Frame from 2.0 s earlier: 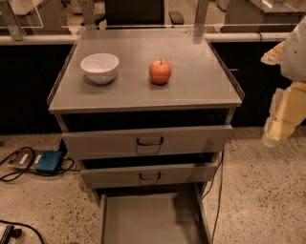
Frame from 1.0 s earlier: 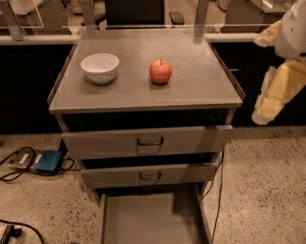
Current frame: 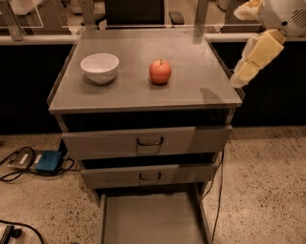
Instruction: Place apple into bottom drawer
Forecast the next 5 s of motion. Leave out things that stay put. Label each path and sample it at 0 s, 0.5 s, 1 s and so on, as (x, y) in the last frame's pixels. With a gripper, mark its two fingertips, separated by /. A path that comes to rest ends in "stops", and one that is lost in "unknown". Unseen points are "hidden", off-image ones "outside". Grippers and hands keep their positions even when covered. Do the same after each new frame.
robot gripper: (236, 83)/(236, 14) (216, 73)/(222, 10) (192, 65)/(207, 15) (182, 71)/(197, 32) (180, 74)/(195, 37) (176, 73)/(190, 39) (165, 71)/(178, 44) (157, 71)/(169, 49) (150, 74)/(161, 53) (146, 75)/(156, 57) (150, 73)/(153, 62)

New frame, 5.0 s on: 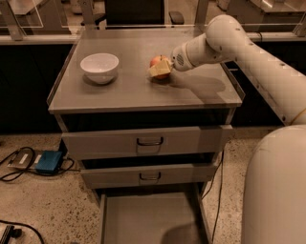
red apple: (160, 68) (160, 68) (160, 68) (165, 63) (175, 56) (188, 64) (201, 81) (210, 90) (214, 114) (215, 146) (212, 178)
robot gripper: (150, 73)/(153, 62) (150, 73)/(153, 62) (150, 73)/(153, 62) (155, 68)/(158, 57) (164, 62)/(168, 51) (175, 72)/(179, 57) (186, 91)/(193, 74) (195, 99)/(202, 82) (198, 124)/(208, 105) (198, 157)/(210, 137) (196, 189)/(208, 168)

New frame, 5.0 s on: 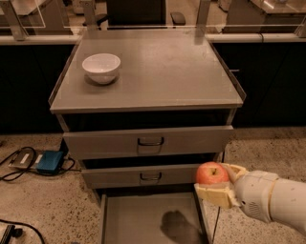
red apple: (212, 178) (197, 185) (187, 187) (183, 188) (178, 194) (171, 204) (165, 213) (162, 212) (163, 208) (164, 203) (161, 202)
robot gripper: (196, 189)/(208, 168) (183, 197)/(193, 176) (175, 199)/(184, 178) (171, 199)/(180, 179) (166, 205)/(174, 186) (160, 214)/(168, 197) (155, 222)/(162, 206) (152, 221)/(159, 205) (153, 217)/(160, 201) (154, 211)/(162, 196) (152, 210)/(159, 195)

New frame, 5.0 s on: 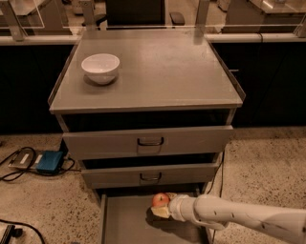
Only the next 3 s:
red apple: (161, 202) (156, 204) (156, 208) (157, 210) (157, 212) stops
robot gripper: (152, 210)/(159, 195) (148, 211)/(155, 197) (148, 216)/(155, 202) (149, 218)/(156, 204) (149, 219)/(156, 205) stops

